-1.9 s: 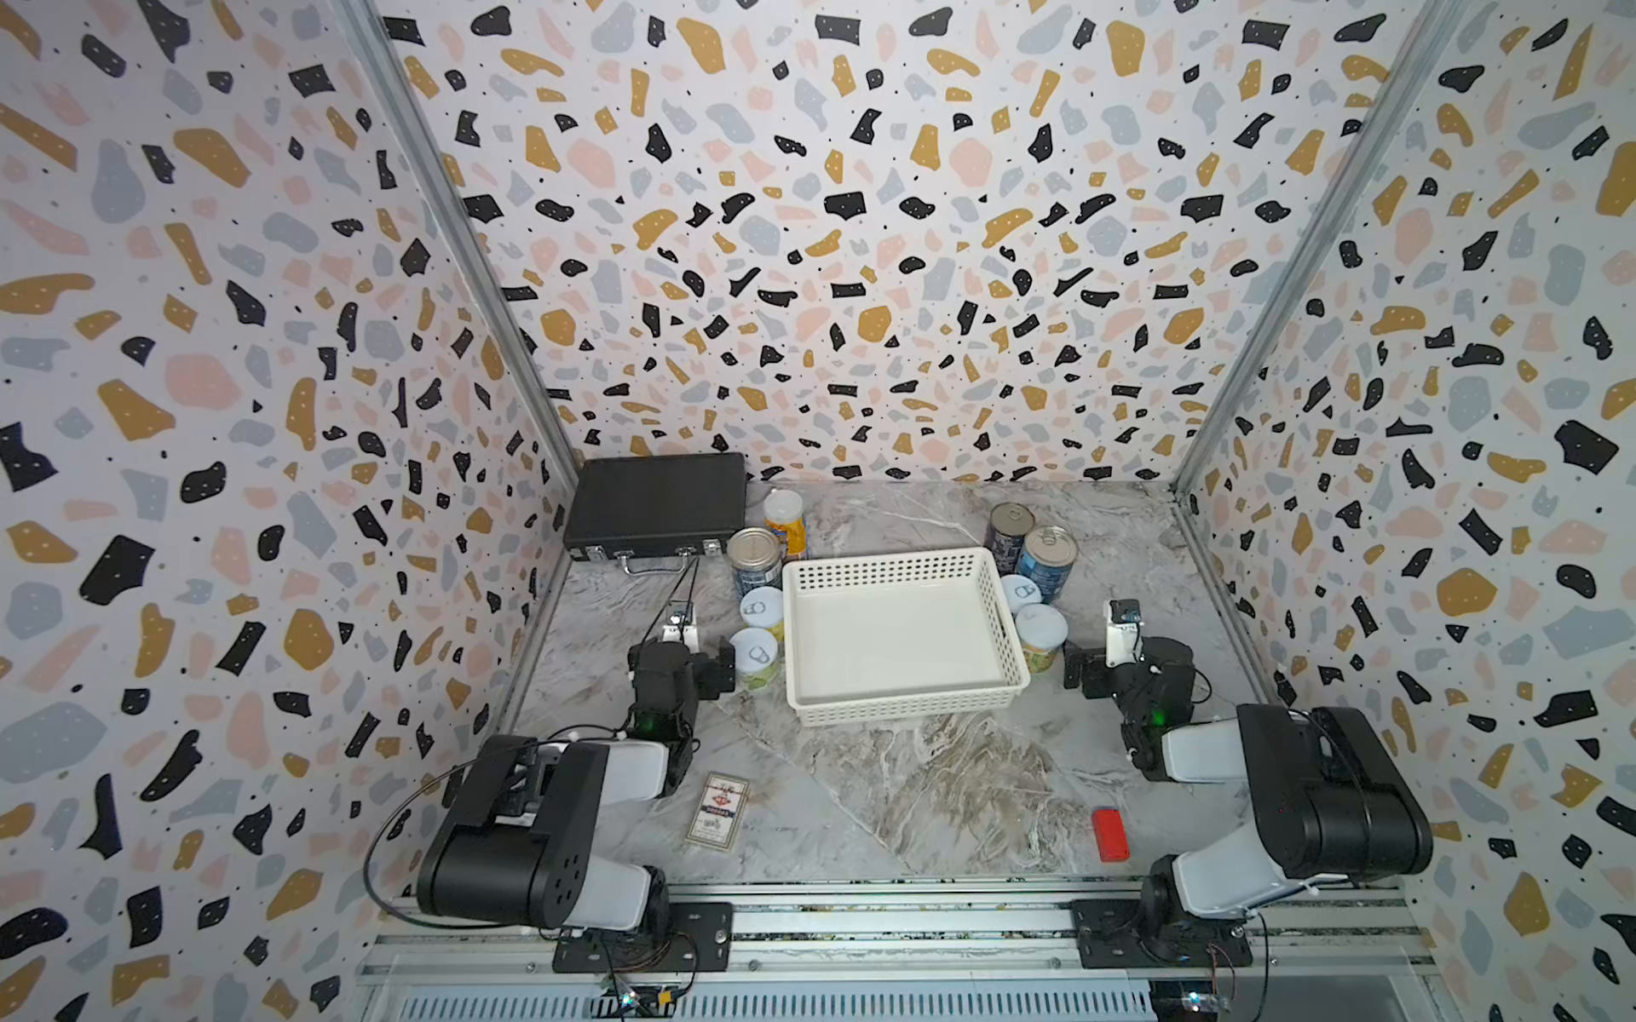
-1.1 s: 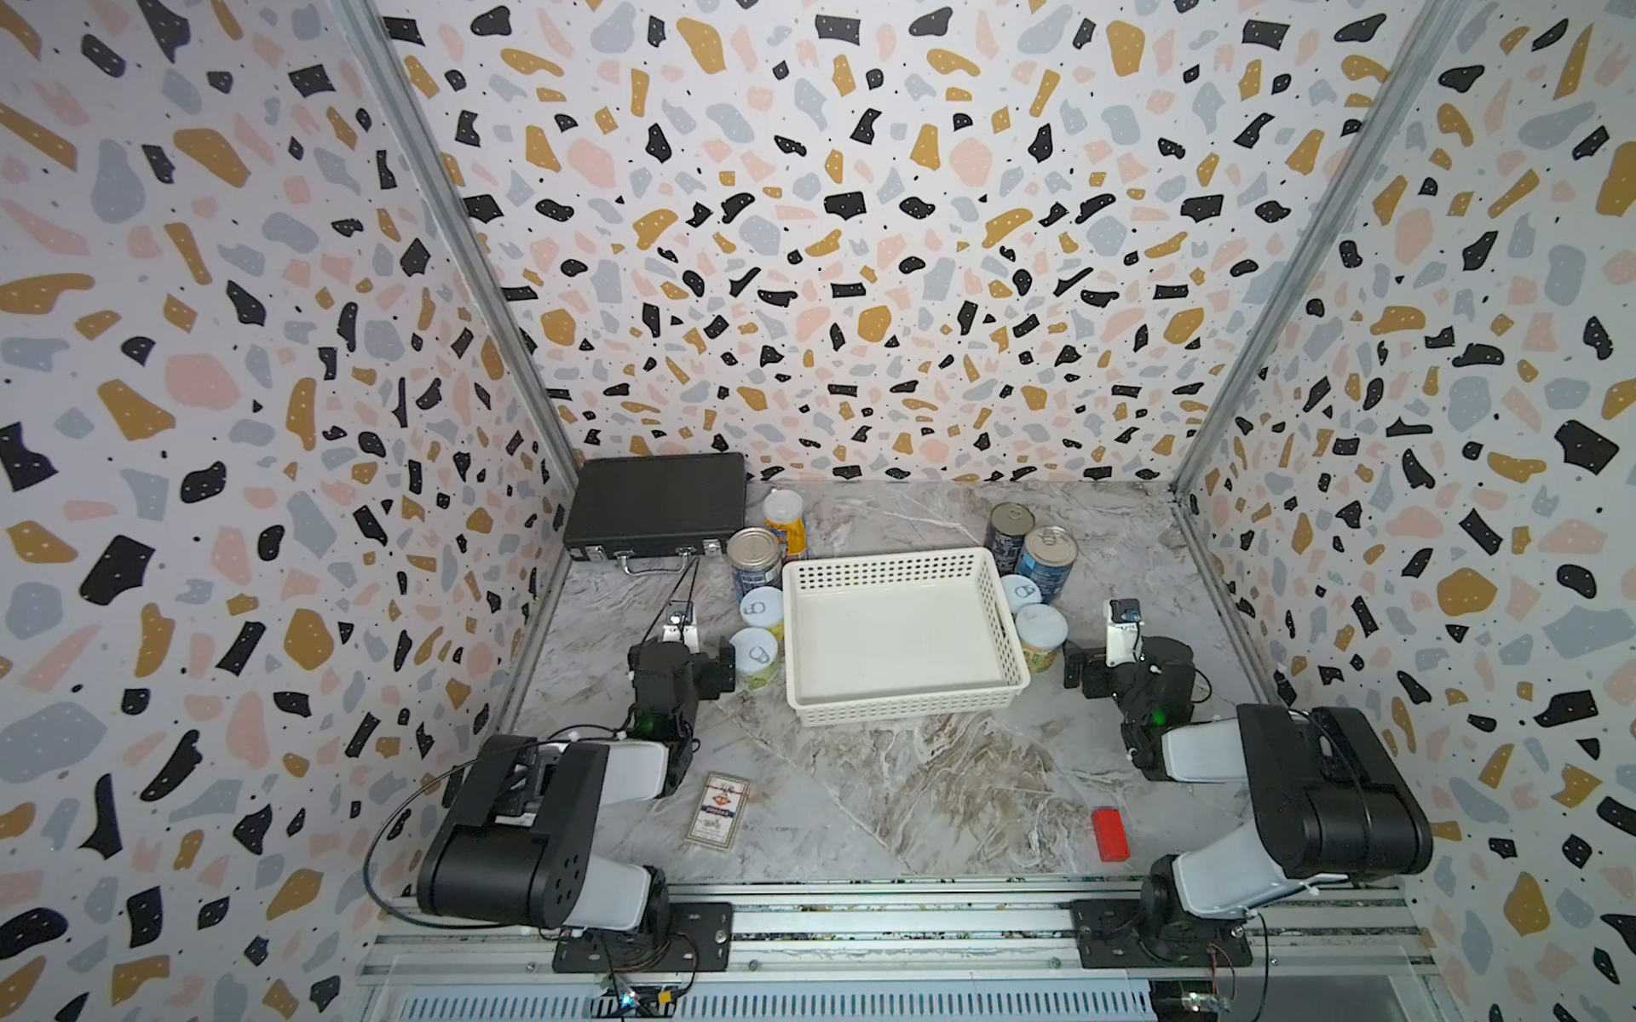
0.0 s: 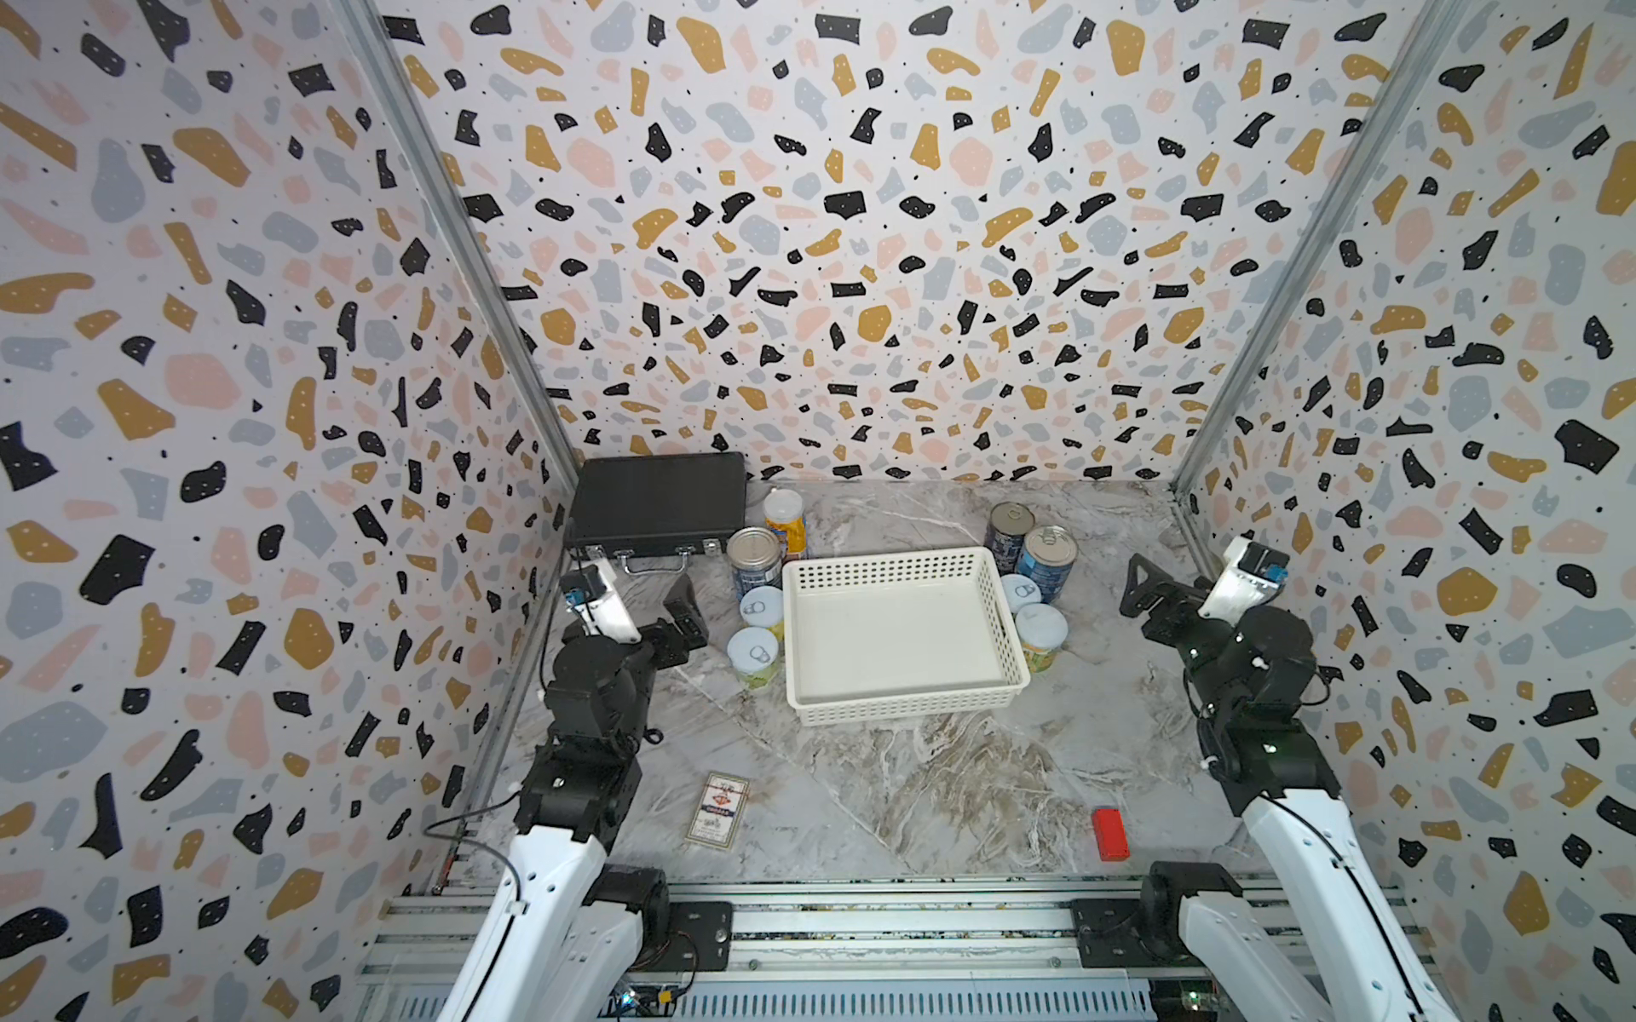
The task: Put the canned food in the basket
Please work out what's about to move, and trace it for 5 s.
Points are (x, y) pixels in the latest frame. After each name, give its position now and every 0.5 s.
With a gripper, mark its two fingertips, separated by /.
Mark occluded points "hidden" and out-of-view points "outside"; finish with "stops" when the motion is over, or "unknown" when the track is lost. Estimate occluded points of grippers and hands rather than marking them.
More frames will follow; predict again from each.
white plastic basket: (902, 634) (902, 634) (902, 634) (899, 636) (896, 638) (901, 655) (908, 697) (900, 731) stops
robot's left gripper: (614, 599)/(684, 581) (647, 637)/(705, 609) (674, 650)/(725, 619) (667, 651)/(719, 617) (664, 652)/(716, 618) (658, 652)/(711, 617) (655, 652)/(708, 617) (653, 651)/(706, 615) (653, 652)/(706, 615) (671, 658)/(721, 622) (681, 654)/(730, 618)
robot's right gripper: (1134, 558)/(1196, 581) (1046, 584)/(1086, 600) (995, 592)/(1035, 600) (978, 595)/(1016, 598) (982, 590)/(995, 590) (988, 601)/(995, 601) (1014, 657)/(1021, 657) (1005, 683)/(1012, 684) (994, 681)/(1032, 684) (989, 570)/(1051, 581) (988, 551)/(1045, 558)

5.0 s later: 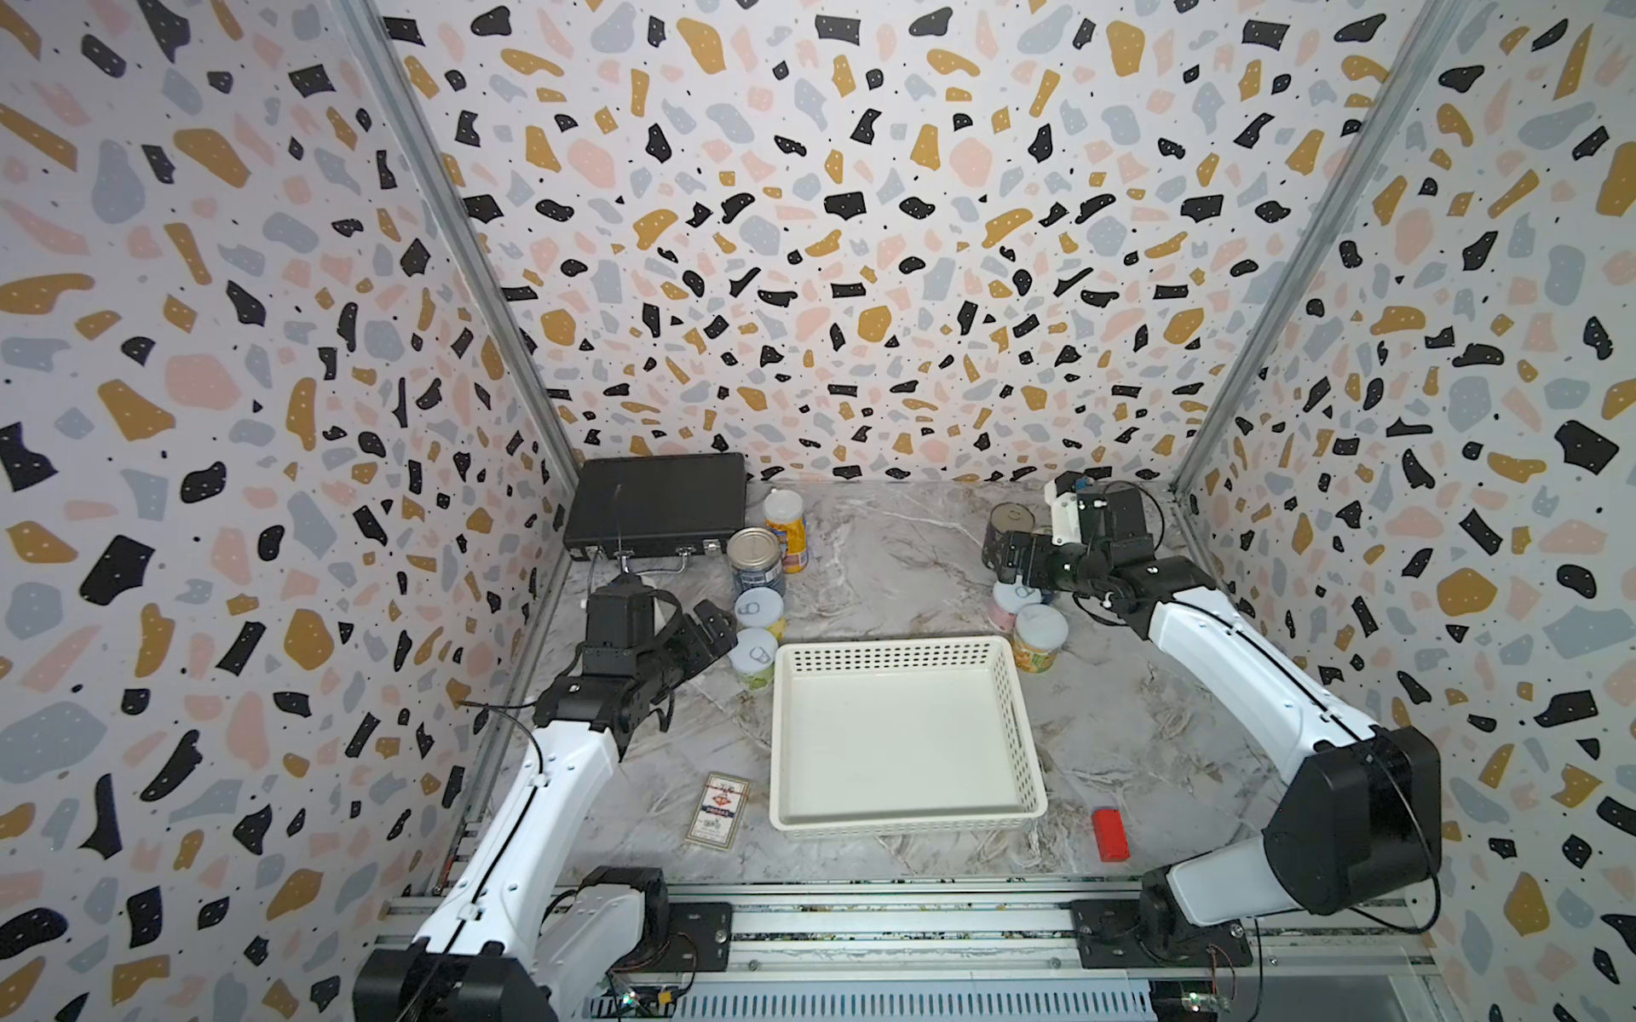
light blue can: (1046, 562) (1046, 562) (1046, 562) (1046, 562) (1046, 562) (1046, 562) (1053, 560) (1056, 559) (1019, 580) (998, 625) (983, 670)
robot's right gripper: (988, 551)/(1045, 558) (1016, 510)/(1079, 507) (1027, 537)/(1086, 538) (1021, 537)/(1079, 538) (1020, 545)/(1078, 547) (1021, 547)/(1071, 549) (1025, 546)/(1076, 551) (1047, 521)/(1103, 531) (1004, 532)/(1064, 533) (974, 608)/(1032, 593) (966, 649)/(1020, 630)

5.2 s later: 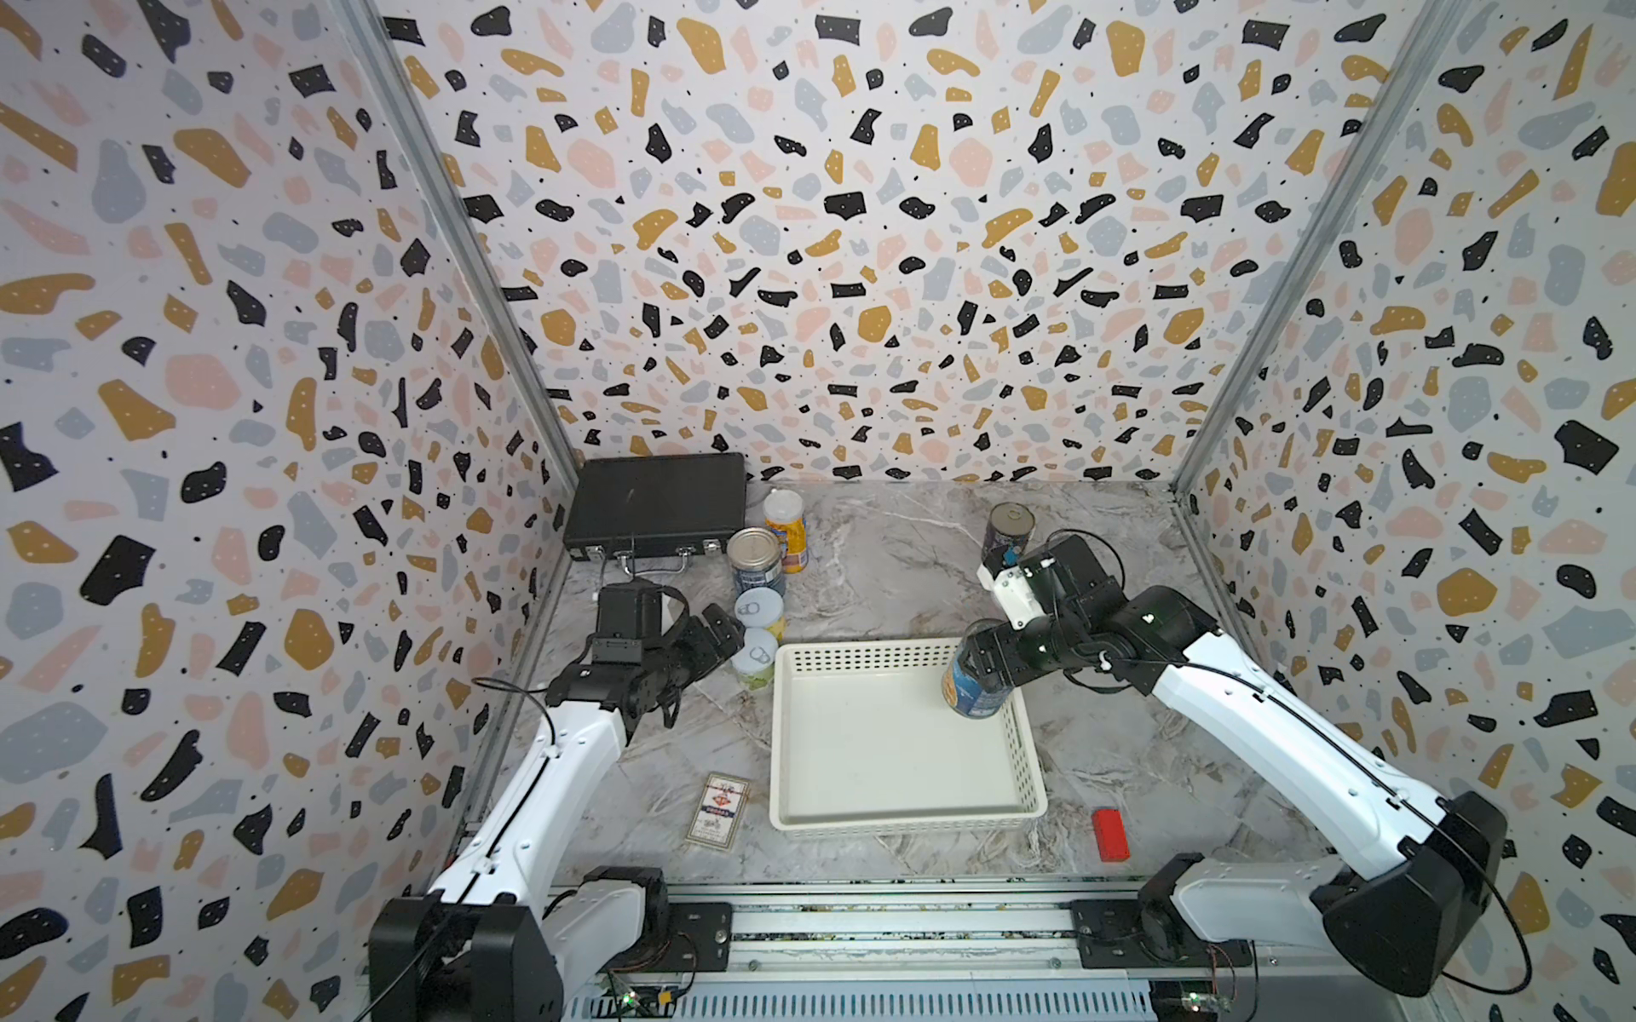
robot's left gripper: (692, 662)/(739, 625) (690, 661)/(738, 624) (690, 661)/(737, 624) (690, 662)/(737, 624) (690, 661)/(737, 624) (691, 658)/(739, 622) (716, 602)/(777, 579) (714, 549)/(779, 531) (745, 517)/(809, 509) (764, 499)/(823, 500) (760, 501)/(817, 505)
robot's right gripper: (962, 661)/(1015, 642) (945, 657)/(998, 638) (948, 661)/(1000, 641) (952, 662)/(1005, 643) (948, 650)/(1009, 630) (953, 631)/(1017, 612) (969, 624)/(1036, 607) stops

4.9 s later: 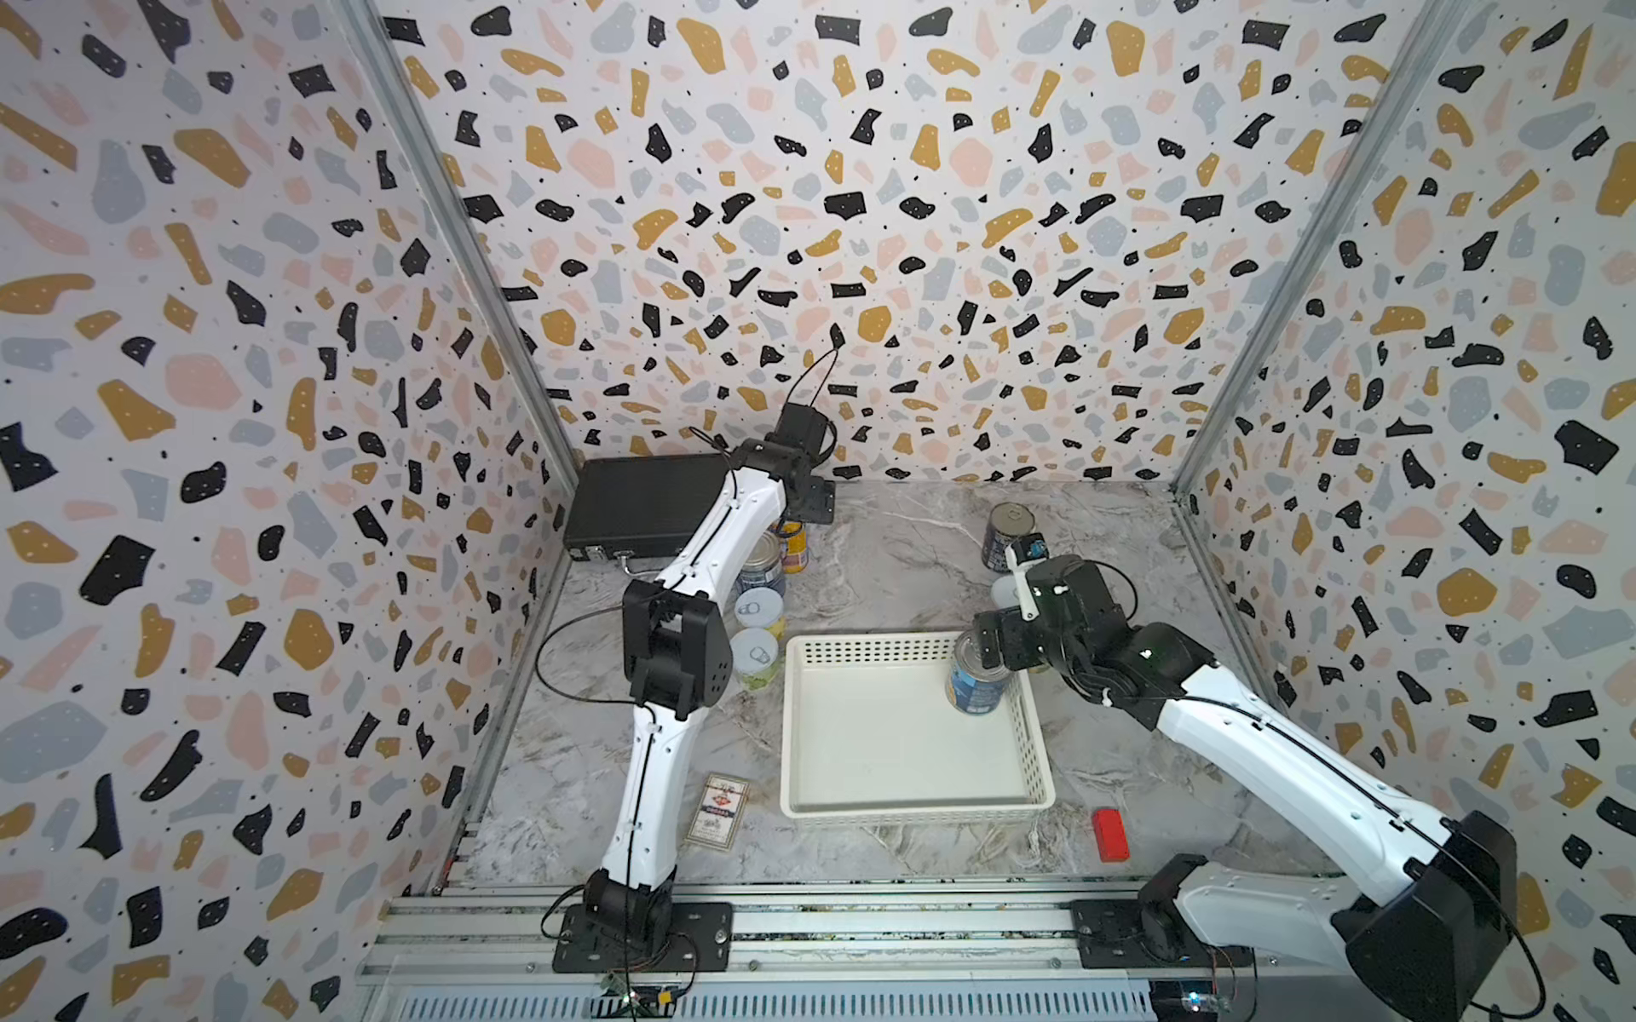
yellow can with white lid: (785, 524) (785, 524) (790, 531) (796, 538) (800, 536) (796, 558) (790, 608) (828, 654) (844, 677) stops
robot's left gripper: (759, 499)/(817, 504) (762, 510)/(813, 513) (772, 508)/(809, 510) (783, 513)/(821, 516) (778, 504)/(820, 506) (764, 529)/(810, 534) (766, 577)/(814, 584) (809, 620)/(855, 638) (829, 642)/(873, 662) stops

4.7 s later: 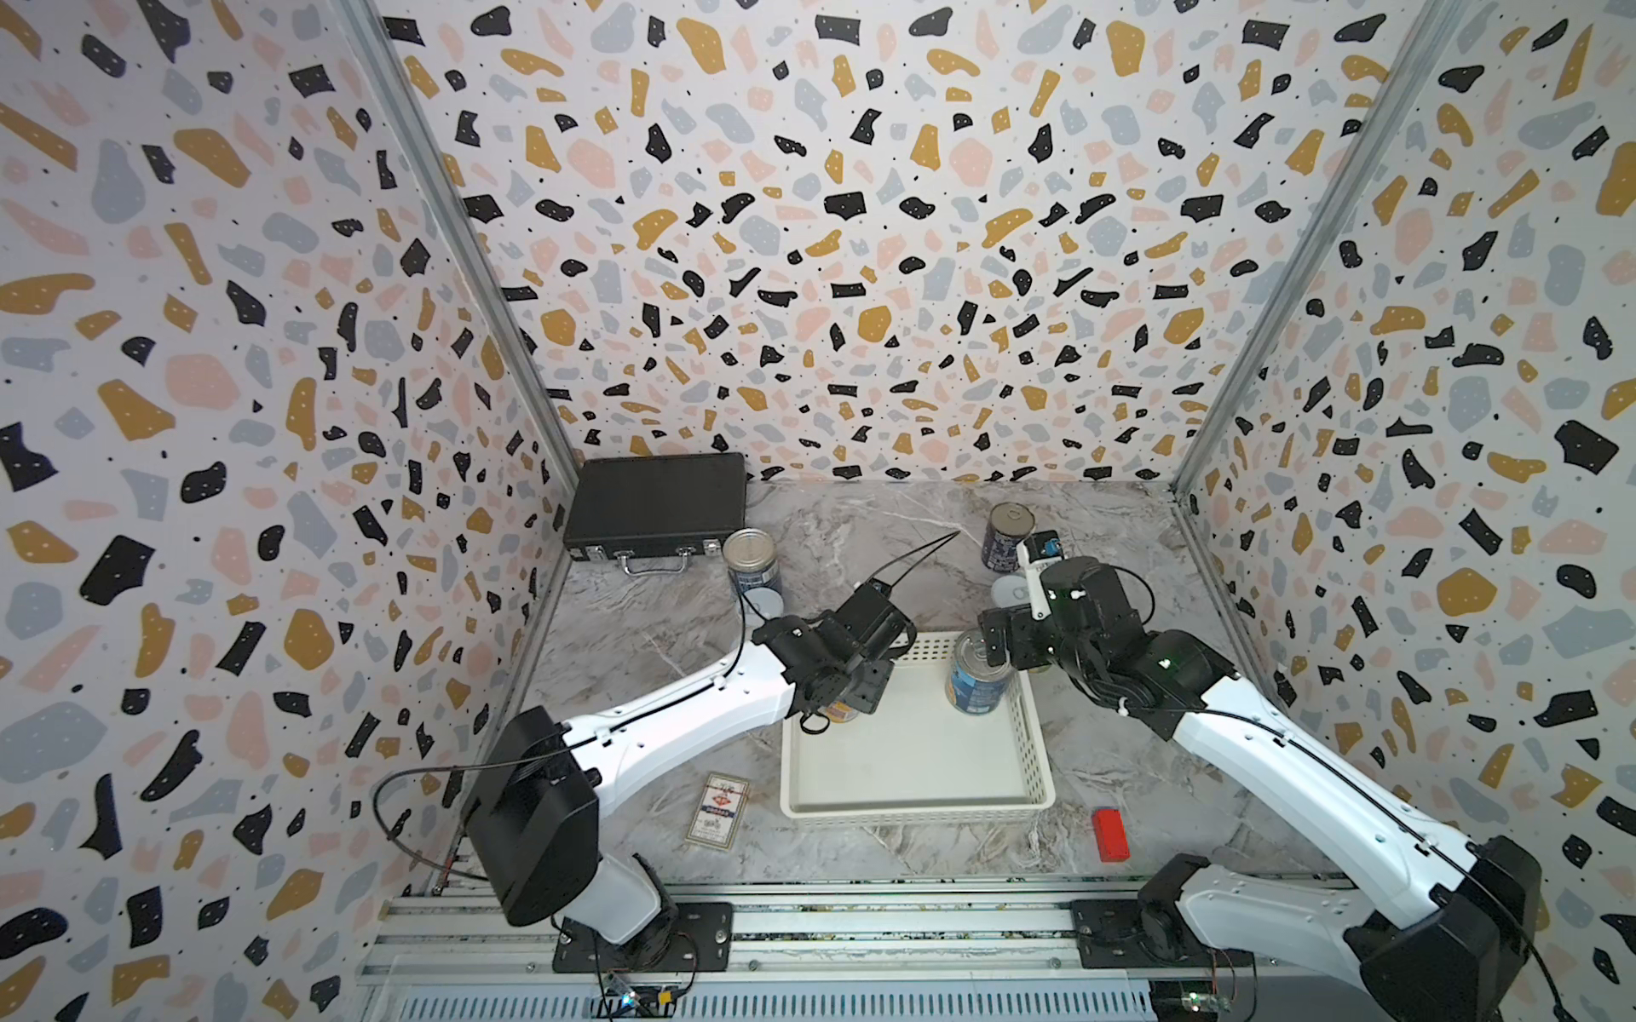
robot's left gripper: (832, 655)/(874, 673) (813, 649)/(854, 662) (809, 646)/(851, 656) (807, 644)/(849, 652) (793, 624)/(856, 633) (797, 603)/(863, 611) (715, 543)/(792, 549) (662, 540)/(738, 538) (678, 551)/(746, 542) (672, 564)/(740, 552) (645, 567)/(718, 554)
robot's right gripper: (979, 620)/(1047, 607) (977, 621)/(1045, 609) (975, 622)/(1043, 609) (975, 622)/(1043, 609) (975, 622)/(1043, 609) (975, 622)/(1043, 609) (976, 618)/(1045, 606) (977, 541)/(1047, 534) (986, 510)/(1050, 511) (985, 508)/(1044, 510) (979, 513)/(1036, 514)

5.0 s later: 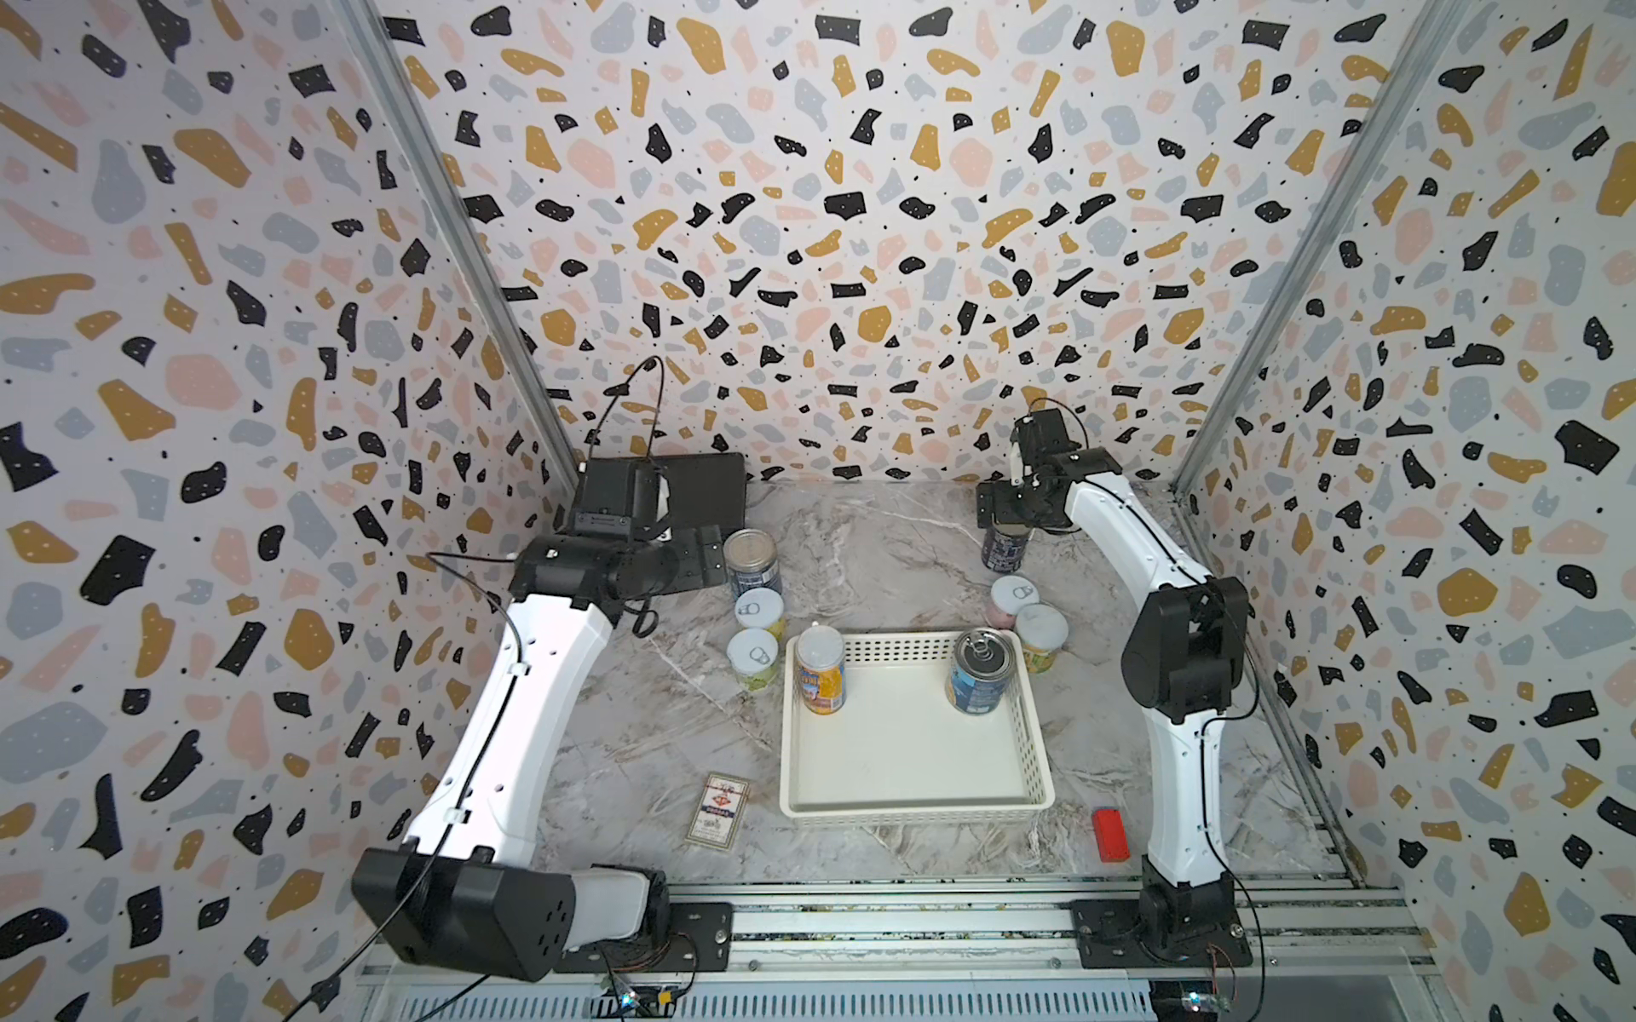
dark navy can: (1007, 537) (1007, 537) (1007, 537) (1007, 537) (1007, 537) (1010, 539) (1015, 544) (1034, 515) (1021, 547) (1006, 630) (1002, 659)
robot's right gripper: (979, 513)/(1036, 514) (973, 509)/(1028, 509) (977, 512)/(1033, 511) (991, 502)/(1049, 502) (985, 521)/(1040, 520) (993, 519)/(1034, 518) (997, 523)/(1039, 525) (1021, 487)/(1069, 491) (1014, 520)/(1069, 516) (989, 622)/(1041, 605) (977, 643)/(1027, 626)

